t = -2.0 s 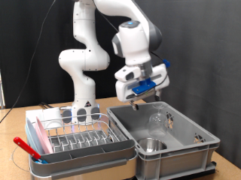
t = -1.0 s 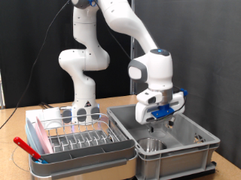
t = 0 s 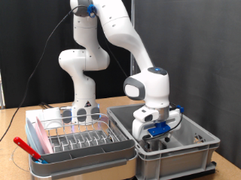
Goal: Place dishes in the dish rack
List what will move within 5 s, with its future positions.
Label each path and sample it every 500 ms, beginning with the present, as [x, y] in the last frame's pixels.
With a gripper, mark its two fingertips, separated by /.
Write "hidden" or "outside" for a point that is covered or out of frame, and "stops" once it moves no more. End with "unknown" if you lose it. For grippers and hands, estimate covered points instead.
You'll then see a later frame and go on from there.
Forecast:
small steel pot: [152, 150] [152, 150] [150, 149] [152, 141] [159, 128] [162, 113] [159, 107] [143, 99] [134, 90] [119, 86] [105, 84]
gripper: [149, 142]/[166, 137] [150, 147]/[167, 141] [156, 145]/[164, 142] [159, 143]/[160, 142] [164, 131]/[165, 130] [172, 113]/[173, 113] [172, 101]/[173, 101] [164, 93]/[165, 92] [151, 88]/[152, 87] [133, 75]/[133, 74] [118, 70]/[118, 69]

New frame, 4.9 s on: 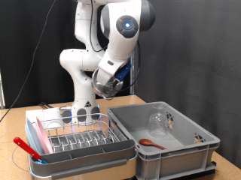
small steel pot: [107, 83] [93, 90] [90, 101] [87, 111] [89, 118] [93, 120] stops
gripper: [117, 70]/[118, 69] [109, 73]/[109, 72] [98, 82]/[99, 81] [94, 93]/[94, 93] [94, 102]/[94, 101] [94, 107]/[95, 104] [93, 115]/[101, 103] [99, 106]/[107, 91] [100, 100]/[107, 88] [94, 98]/[95, 89] [86, 101]/[88, 93]

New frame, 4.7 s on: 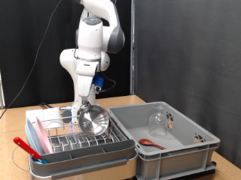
small steel pot: [93, 120] [94, 121] [94, 122] [90, 124] [82, 125] [73, 126] [75, 126] [76, 125] [76, 125] [76, 125] [79, 125]
gripper: [89, 97]/[91, 89] [84, 104]/[86, 96] [85, 114]/[87, 106] [87, 116]/[89, 108] [86, 120]/[90, 113] [79, 128]/[85, 121] [82, 130]/[88, 120] [82, 112]/[86, 100] [70, 107]/[76, 97] [59, 114]/[67, 105] [59, 123]/[67, 113]

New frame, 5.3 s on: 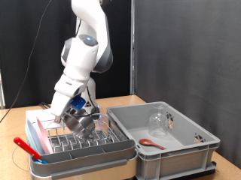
small steel pot: [79, 124] [81, 123] [77, 129] [75, 132] [74, 133] [71, 134] [69, 135] stops
gripper: [59, 124]/[67, 114] [59, 119]/[69, 111] [57, 123]/[68, 115] [47, 132]/[60, 123] [43, 139]/[57, 129] [43, 139]/[57, 130] [40, 139]/[53, 128] [34, 135]/[49, 127] [45, 122]/[59, 114] [59, 109]/[72, 100] [91, 107]/[95, 94]

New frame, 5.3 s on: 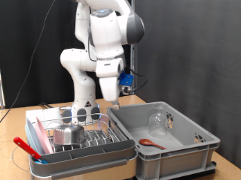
gripper: [110, 107]/[115, 97] [122, 105]/[121, 93] [143, 98]/[129, 88] [140, 96]/[122, 88] [140, 95]/[120, 88] [150, 90]/[131, 89] [158, 91]/[142, 96] [162, 101]/[150, 105] [163, 105]/[151, 111] [157, 120]/[147, 127] [156, 133]/[147, 141]

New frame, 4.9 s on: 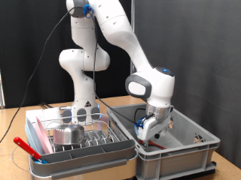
gripper: [156, 131]/[146, 138] [157, 139]/[148, 146] [157, 142]/[148, 150] [157, 144]/[149, 150] [156, 145]/[155, 146] [161, 134]/[161, 134] [159, 122]/[159, 122] [160, 121]/[156, 123] [161, 128]/[152, 136] [161, 142]/[152, 151] [163, 148]/[156, 157]

